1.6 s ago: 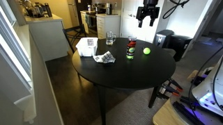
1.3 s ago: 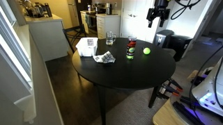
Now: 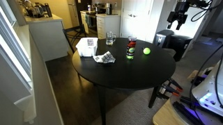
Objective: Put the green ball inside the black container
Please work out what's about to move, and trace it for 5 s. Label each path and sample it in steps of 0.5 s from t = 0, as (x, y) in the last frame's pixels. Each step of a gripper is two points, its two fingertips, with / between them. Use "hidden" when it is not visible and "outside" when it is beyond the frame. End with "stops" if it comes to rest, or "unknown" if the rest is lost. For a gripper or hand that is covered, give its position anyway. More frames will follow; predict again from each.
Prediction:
gripper: (177, 30)/(169, 29) (173, 31)/(165, 30) (167, 33)/(158, 33) (159, 35)/(151, 36) (156, 38)/(148, 39) (156, 38)/(148, 39) (155, 42)/(148, 44) (152, 48)/(145, 49) (149, 49)/(143, 50) stops

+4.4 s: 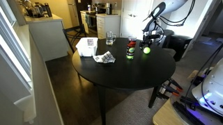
green tennis ball: (147, 50) (146, 50) (146, 48) (146, 46) (144, 42) (142, 37) (139, 35) (135, 32) (133, 33) (134, 33) (136, 33)
gripper: (149, 49)/(142, 50) (149, 49)/(142, 51) (148, 50)/(143, 51) (148, 47)/(144, 48) (149, 41)/(145, 41) (142, 36)/(138, 37) (136, 32)/(133, 34) (136, 30)/(133, 32) (134, 31)/(131, 33) (134, 31)/(131, 34) (136, 31)/(133, 34)

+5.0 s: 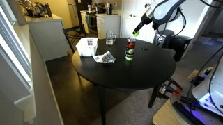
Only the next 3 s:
green tennis ball: (136, 33) (132, 34) (131, 37) (131, 42) stops

